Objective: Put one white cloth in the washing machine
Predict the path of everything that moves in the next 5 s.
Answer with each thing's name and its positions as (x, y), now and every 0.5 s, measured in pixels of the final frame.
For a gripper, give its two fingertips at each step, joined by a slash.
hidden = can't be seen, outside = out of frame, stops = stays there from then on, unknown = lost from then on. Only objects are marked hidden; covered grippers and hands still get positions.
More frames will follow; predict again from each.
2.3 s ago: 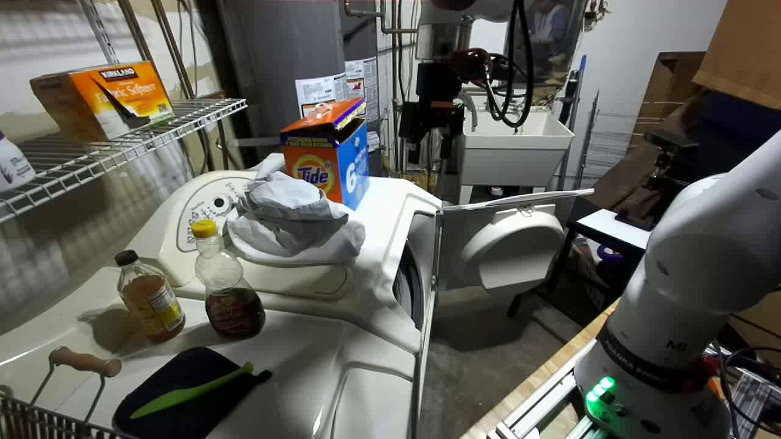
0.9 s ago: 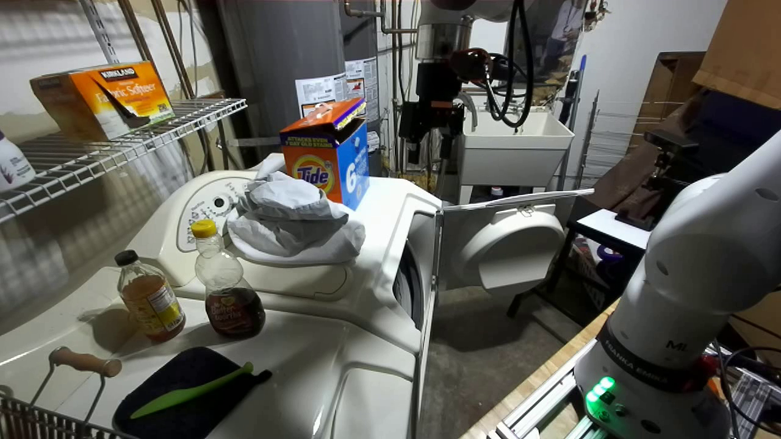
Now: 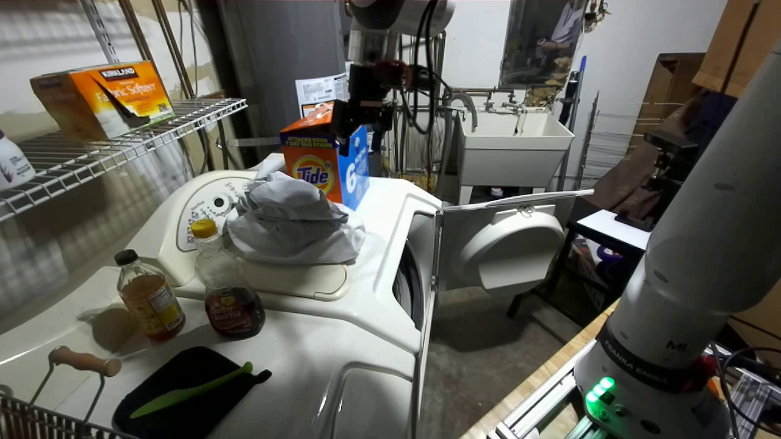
greyish-white cloth: (290, 198) (290, 198) (290, 198) (290, 198) (290, 198) (290, 199) (290, 198) (292, 184) (303, 160) (337, 151) (358, 151)
gripper: (376, 150)/(347, 155) (350, 187)/(319, 196) (343, 191)/(311, 201) (328, 205)/(295, 217) (328, 203)/(305, 212) (315, 208)/(309, 211) (312, 206)/(310, 206) (311, 161)/(309, 162) (330, 130)/(328, 130) (384, 115)/(381, 116) (418, 105)/(415, 105)

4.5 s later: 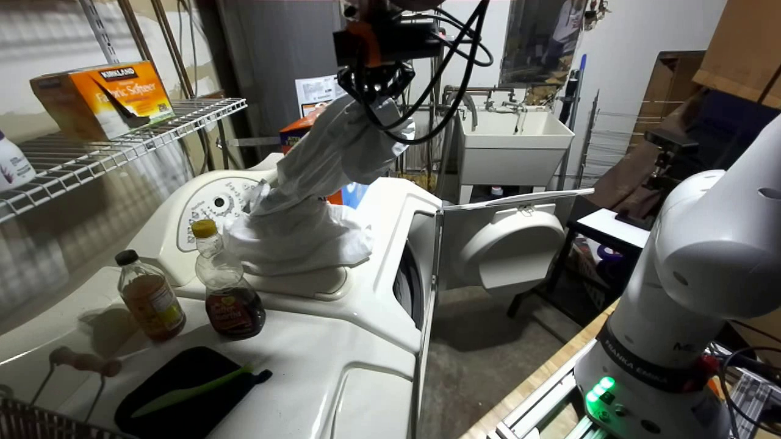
greyish-white cloth: (336, 151) (356, 151) (352, 136) (347, 119) (351, 106) (374, 103) (374, 124) (356, 178) (342, 210) (341, 216) (341, 222)
gripper: (381, 116)/(378, 116) (416, 106)/(414, 106) (416, 82)/(414, 81) (411, 63)/(409, 63) outside outside outside (345, 61)/(343, 60) (324, 99)/(322, 98) (311, 154)/(309, 153) (331, 190)/(329, 189)

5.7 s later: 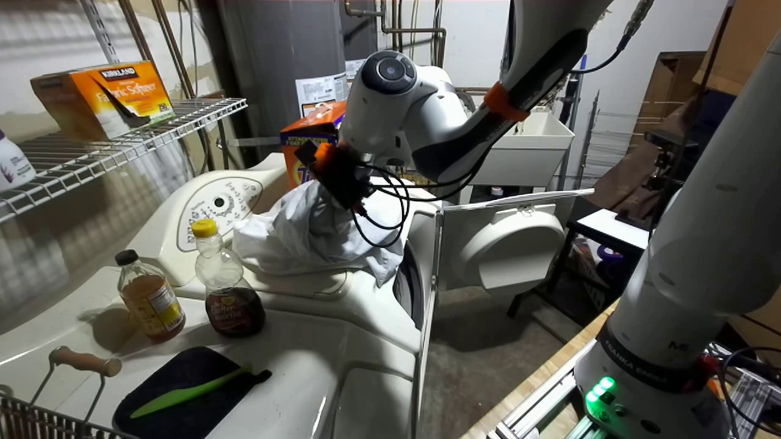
greyish-white cloth: (342, 229) (346, 233) (349, 233) (347, 234) (348, 232) (351, 230) (345, 233) (321, 241) (300, 246) (288, 245) (277, 244)
bright white cloth: (301, 241) (301, 241) (301, 241) (301, 241) (301, 241) (301, 241) (296, 242) (284, 243) (274, 245) (271, 248) (268, 251)
gripper: (344, 190)/(342, 189) (359, 213)/(358, 212) (372, 215)/(371, 214) (368, 215)/(367, 214) (375, 210)/(373, 210) (395, 196)/(384, 201) (389, 202)/(365, 211) (376, 230)/(348, 231) (349, 251)/(327, 246) (325, 248)/(318, 245) (293, 220)/(293, 220)

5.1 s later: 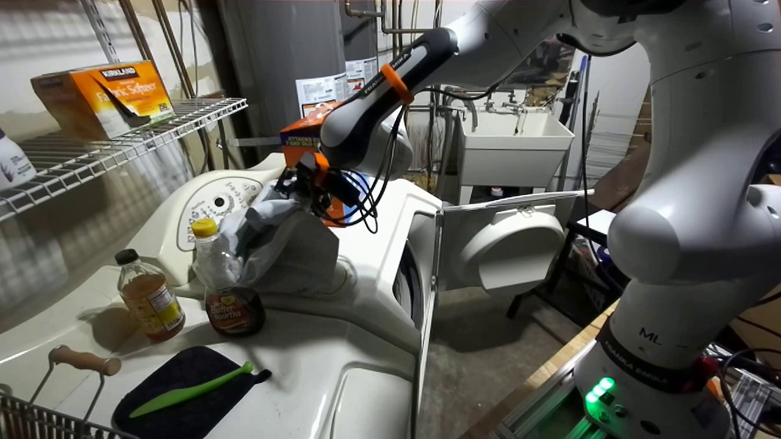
greyish-white cloth: (276, 244) (264, 206) (261, 178) (312, 213) (362, 230) (401, 246) (416, 258) (431, 280) (446, 295) stops
gripper: (289, 212)/(289, 212) (263, 137)/(263, 137) (256, 128)/(256, 128) (315, 171)/(315, 171) (376, 191)/(376, 191) (435, 205)/(435, 205) (437, 214)/(437, 214) (449, 250)/(449, 250) (457, 263)/(457, 263) (455, 265)/(455, 265) (444, 267)/(444, 267)

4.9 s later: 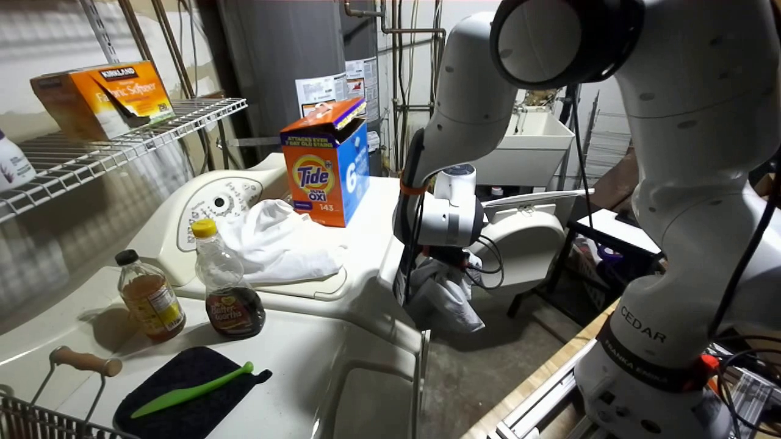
greyish-white cloth: (442, 293) (438, 296) (441, 316) (448, 325) (439, 322) (420, 301) (412, 294) (408, 291) stops
gripper: (443, 267)/(443, 267) (438, 270)/(438, 270) (434, 293)/(434, 293) (450, 303)/(450, 303) (432, 300)/(432, 300) (418, 304)/(418, 304) (391, 275)/(391, 275) (375, 285)/(375, 285) (373, 285)/(373, 285) (374, 287)/(374, 287) (366, 286)/(366, 286)

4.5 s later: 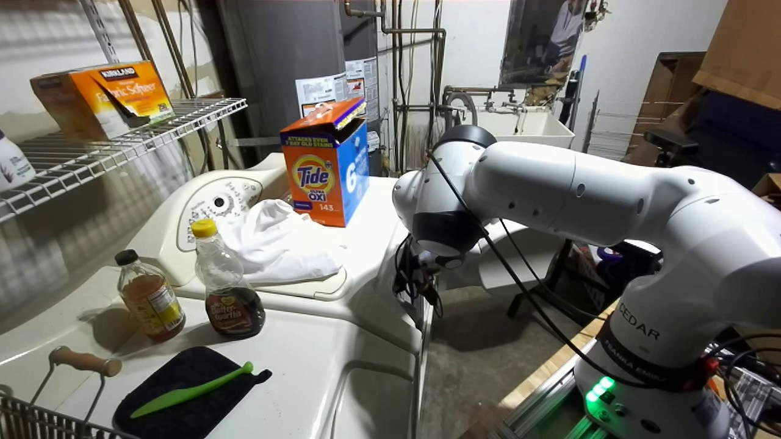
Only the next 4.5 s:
gripper: (374, 287)/(374, 287) (366, 286)/(366, 286) (364, 289)/(364, 289) (365, 290)/(364, 288) (369, 297)/(362, 288) (381, 310)/(369, 293) (414, 319)/(397, 305) (441, 298)/(419, 289) (458, 268)/(432, 270) (464, 209)/(437, 219)

